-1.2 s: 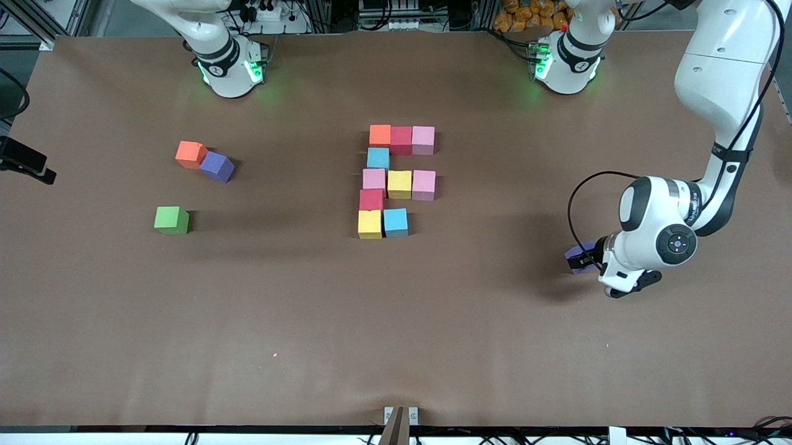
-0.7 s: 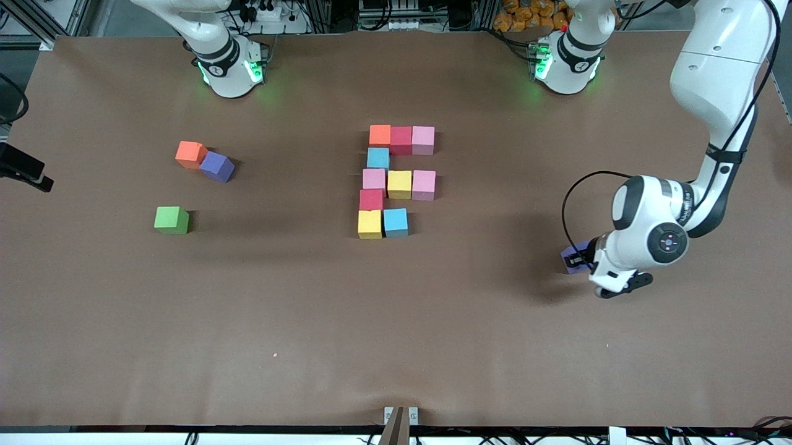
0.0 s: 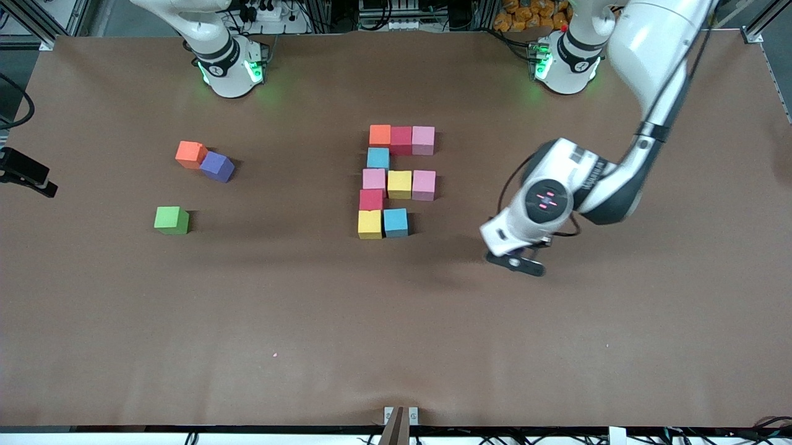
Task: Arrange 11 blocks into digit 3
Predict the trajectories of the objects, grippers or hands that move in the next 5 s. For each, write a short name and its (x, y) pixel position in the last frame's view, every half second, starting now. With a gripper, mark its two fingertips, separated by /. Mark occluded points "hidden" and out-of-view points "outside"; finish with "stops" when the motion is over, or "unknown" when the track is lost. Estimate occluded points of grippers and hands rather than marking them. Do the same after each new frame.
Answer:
purple block: hidden (459, 221) (453, 221) (441, 221) (429, 222) (423, 223) (421, 224) stops
robot's left gripper: (504, 238)/(525, 243) (467, 215)/(481, 229) (449, 212)/(457, 228) (437, 212)/(442, 229) (428, 215)/(431, 232) (423, 215)/(425, 232) (421, 217)/(421, 234) (419, 218)/(419, 235) (416, 215)/(416, 238) (419, 210)/(423, 240) (425, 204)/(432, 236)
robot's right gripper: outside/(54, 193) outside/(52, 195) outside/(49, 195) outside/(51, 195) outside/(50, 195) outside/(46, 195) outside/(45, 196) outside/(42, 196) outside/(25, 195) outside/(29, 195) outside/(33, 195)

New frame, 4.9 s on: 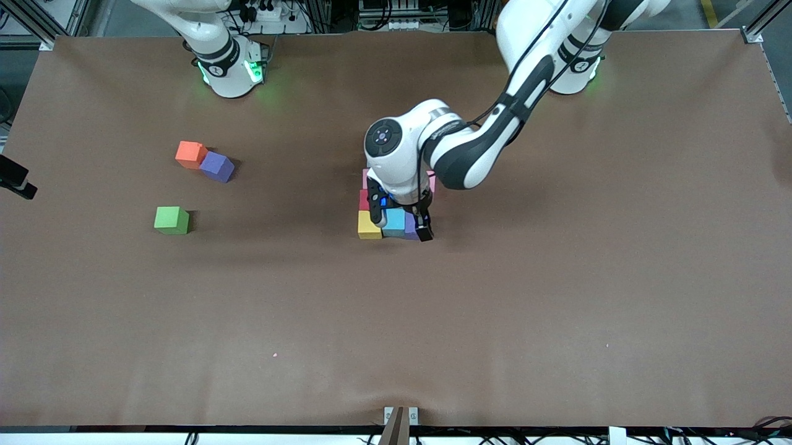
robot's left gripper: (424, 204)/(429, 235) (456, 215)/(480, 247) (525, 221)/(568, 246) (579, 198)/(634, 204) (650, 173)/(705, 168) (656, 174)/(707, 167) (655, 174)/(706, 168) (660, 172)/(713, 165) stops
robot's right gripper: outside/(33, 195) outside/(31, 195) outside/(31, 195) outside/(34, 195) outside/(37, 196) outside/(42, 191) outside/(49, 185) outside/(52, 183) outside/(47, 186) stops

